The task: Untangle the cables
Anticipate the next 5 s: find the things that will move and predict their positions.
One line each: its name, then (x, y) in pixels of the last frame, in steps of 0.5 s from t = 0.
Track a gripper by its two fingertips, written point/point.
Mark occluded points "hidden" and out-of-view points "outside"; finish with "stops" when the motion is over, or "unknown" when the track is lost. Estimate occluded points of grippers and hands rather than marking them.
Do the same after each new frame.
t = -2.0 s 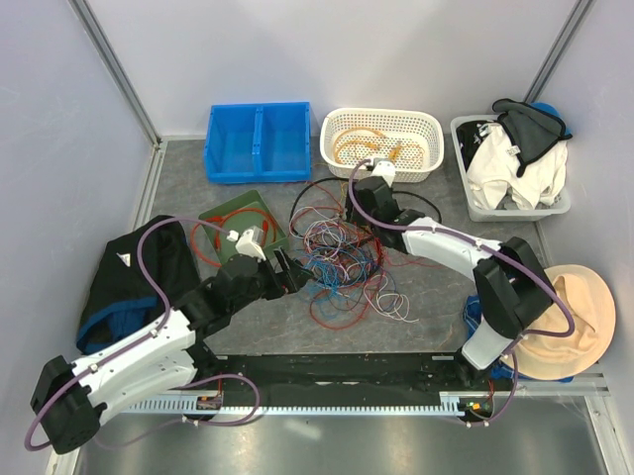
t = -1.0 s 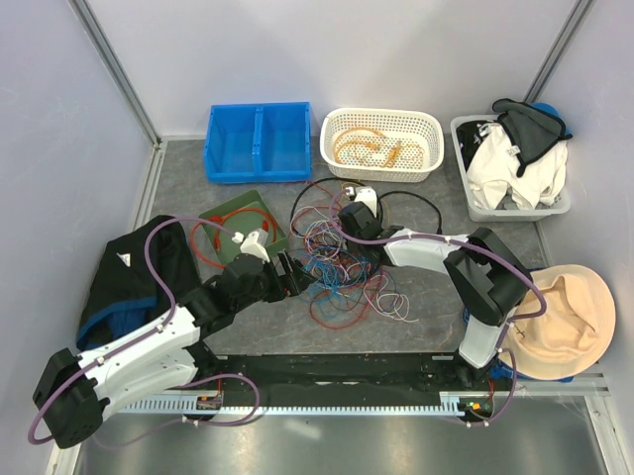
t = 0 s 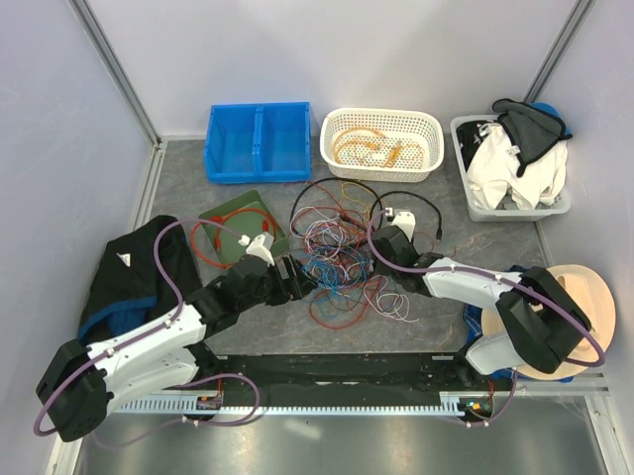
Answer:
thin red wire: (374, 240) (373, 239) (372, 238) (372, 238) (372, 238) (372, 238) (367, 239) (365, 240) (366, 228) (368, 203) (365, 205)
robot's left gripper: (293, 289)/(316, 284) (292, 293)/(315, 287) (294, 296)/(317, 290) (293, 297)/(315, 291) (293, 298)/(315, 292) (305, 268)/(327, 265) (305, 276)/(326, 272) (300, 286)/(320, 282) (296, 283)/(317, 279) (311, 239)/(329, 246) (360, 251)/(380, 273)
robot's right gripper: (376, 259)/(393, 260) (369, 265)/(386, 265) (402, 259)/(421, 263) (404, 251)/(404, 251) (399, 233)/(399, 233) (397, 196)/(397, 196) (373, 238)/(392, 237) (362, 237)/(379, 235) (373, 220)/(373, 220) (381, 161)/(381, 161) (368, 180)/(368, 180)

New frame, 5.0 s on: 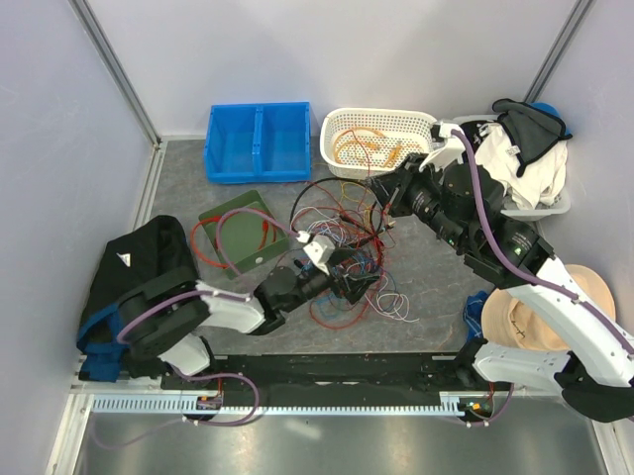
thin red wire: (365, 205) (365, 207) (366, 208) (325, 193) (294, 181) (300, 181) (307, 181) (336, 180) (353, 188) (359, 201) (358, 206)
robot's left gripper: (358, 251)/(379, 274) (385, 228)/(405, 245) (382, 227)/(382, 227) (335, 143)/(335, 143) (285, 120)/(285, 120) (291, 125)/(291, 125) (291, 134)/(291, 134) (305, 180)/(305, 180) (308, 185)/(325, 190) (302, 195)/(335, 208) (326, 188)/(351, 218)
robot's right gripper: (369, 179)/(369, 179) (374, 185)/(374, 185) (381, 188)/(381, 188) (413, 199)/(428, 200) (378, 220)/(400, 218) (341, 215)/(366, 208) (339, 195)/(339, 195) (380, 85)/(380, 85) (385, 112)/(385, 112) (399, 137)/(399, 137) (384, 150)/(384, 150)

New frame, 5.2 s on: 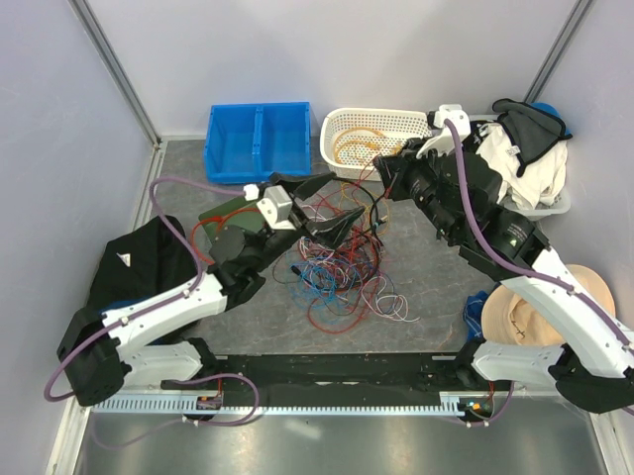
thin red wire: (357, 208) (355, 207) (294, 171) (233, 136) (213, 136) (225, 188) (235, 224) (238, 230) (244, 235) (243, 251) (244, 256)
robot's left gripper: (336, 173)/(363, 206) (364, 179)/(367, 182) (340, 133)/(340, 133) (244, 92)/(244, 92) (215, 81)/(215, 81) (216, 123)/(216, 123) (239, 194)/(239, 194) (242, 215)/(252, 212) (242, 219)/(272, 212) (233, 220)/(266, 212) (254, 280)/(279, 259)
robot's right gripper: (378, 158)/(378, 158) (380, 165)/(380, 165) (373, 183)/(404, 179) (386, 203)/(416, 198) (381, 215)/(410, 210) (377, 227)/(406, 222) (375, 232)/(403, 228) (375, 234)/(403, 230) (370, 234)/(397, 230) (370, 237)/(397, 233) (368, 240)/(395, 237)

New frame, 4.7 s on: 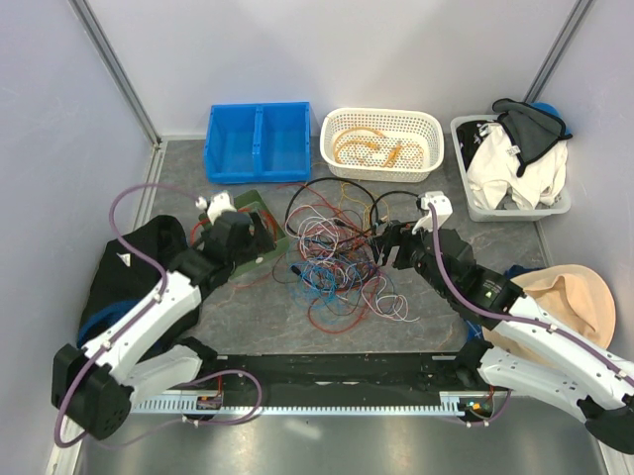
thin red wire: (243, 258) (245, 254) (248, 251) (248, 251) (248, 251) (245, 246) (241, 241) stops
robot's left gripper: (241, 249)/(271, 237) (253, 296)/(271, 271) (246, 299)/(255, 276) (246, 290)/(247, 284) (251, 283)/(251, 283) (263, 235)/(263, 235) (233, 231)/(233, 231) (217, 233)/(217, 233) (223, 241)/(225, 239) (215, 234)/(238, 210) (291, 245)/(321, 238)
robot's right gripper: (370, 239)/(397, 235) (367, 243)/(393, 240) (363, 247)/(388, 243) (363, 249)/(388, 245) (365, 252)/(390, 247) (365, 252)/(390, 248) (370, 251)/(396, 247) stops

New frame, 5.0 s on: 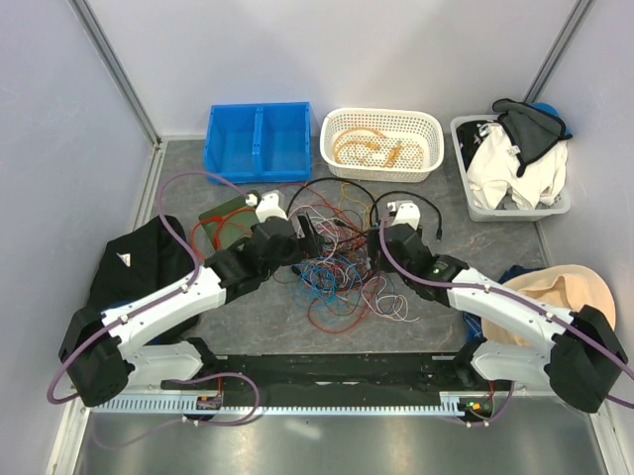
thin yellow wire: (359, 208) (359, 208) (359, 208) (357, 205) (353, 194) (362, 200) (377, 209) (407, 171) (380, 207) (370, 219) (368, 217)
black cable: (357, 222) (357, 222) (357, 222) (356, 221) (355, 218) (365, 226) (374, 240) stops
robot's left gripper: (291, 245)/(321, 238) (284, 263)/(312, 257) (280, 271)/(308, 265) (280, 273)/(308, 267) (280, 270)/(308, 264) (288, 252)/(313, 246) (292, 224)/(316, 222) (291, 218)/(314, 220) (281, 181)/(307, 194) (338, 193)/(362, 217) (363, 200)/(363, 200)
robot's right gripper: (370, 252)/(397, 250) (358, 199)/(377, 201) (361, 206)/(376, 206) (365, 208)/(369, 208) (371, 197)/(371, 197) (400, 169)/(400, 169) (395, 193)/(395, 193) (444, 136)/(444, 136) (391, 190)/(391, 190) (389, 196)/(389, 196) (388, 200)/(393, 199)

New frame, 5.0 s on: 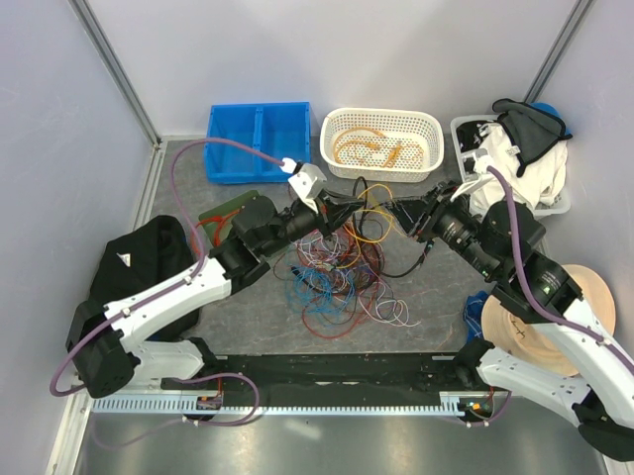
thin yellow wire: (369, 219) (367, 193) (369, 188) (369, 197) (369, 210) (369, 224) (391, 185) (408, 154) (413, 134) (408, 105) (402, 148)
robot's left gripper: (363, 200)/(363, 200) (361, 145)/(361, 145) (370, 142)/(370, 142) (366, 151)/(366, 151) (367, 166)/(367, 166) (365, 181)/(365, 181) (315, 168)/(349, 183) (310, 178)/(343, 190) (327, 239)/(352, 246) (342, 217)/(365, 223) (356, 249)/(370, 250)
robot's right gripper: (388, 200)/(394, 199) (399, 205)/(421, 201) (373, 202)/(393, 196) (388, 191)/(411, 184) (393, 175)/(421, 170) (405, 168)/(405, 168) (429, 110)/(429, 110) (473, 59)/(473, 59) (458, 23)/(458, 23) (460, 9)/(460, 9) (455, 35)/(455, 35)

